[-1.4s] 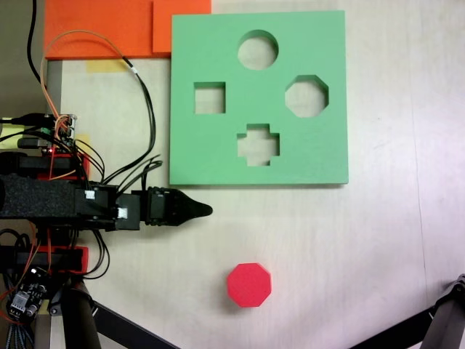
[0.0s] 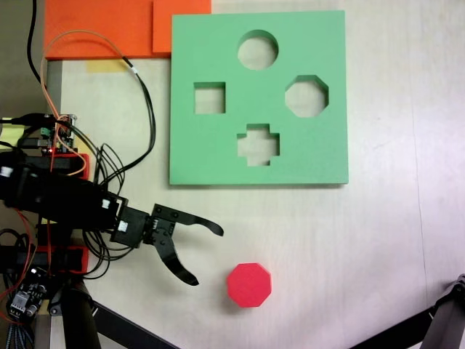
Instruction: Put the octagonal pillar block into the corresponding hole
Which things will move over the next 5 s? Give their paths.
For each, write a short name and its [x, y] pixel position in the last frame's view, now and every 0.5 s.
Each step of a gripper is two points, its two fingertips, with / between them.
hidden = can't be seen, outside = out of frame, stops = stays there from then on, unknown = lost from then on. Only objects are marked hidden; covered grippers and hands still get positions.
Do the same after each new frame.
red octagonal block: [249, 285] [250, 285] [250, 286] [253, 286] [261, 235] [275, 182] [295, 127] [306, 93] [306, 89] [305, 87] [299, 87]
gripper: [206, 281]/[218, 240] [225, 296]/[239, 252] [243, 315]/[260, 272] [256, 318]/[272, 279] [267, 285]/[276, 244] [296, 177]/[283, 137] [323, 121]/[304, 87] [339, 109]/[319, 76] [339, 96]/[317, 65] [327, 102]/[305, 71] [325, 95]/[302, 64]

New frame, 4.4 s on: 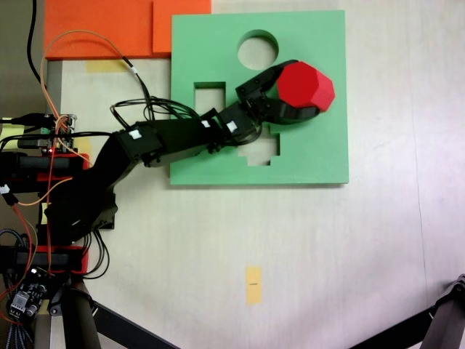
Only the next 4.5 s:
red octagonal block: [306, 87] [300, 87] [295, 87] [300, 88] [305, 90] [310, 92] stops
gripper: [327, 102]/[305, 72] [326, 97]/[303, 65] [320, 106]/[299, 75] [335, 103]/[314, 71] [334, 112]/[314, 80] [310, 127]/[286, 94] [232, 176]/[218, 181] [213, 215]/[196, 218] [210, 218]/[193, 219] [210, 218]/[193, 219]

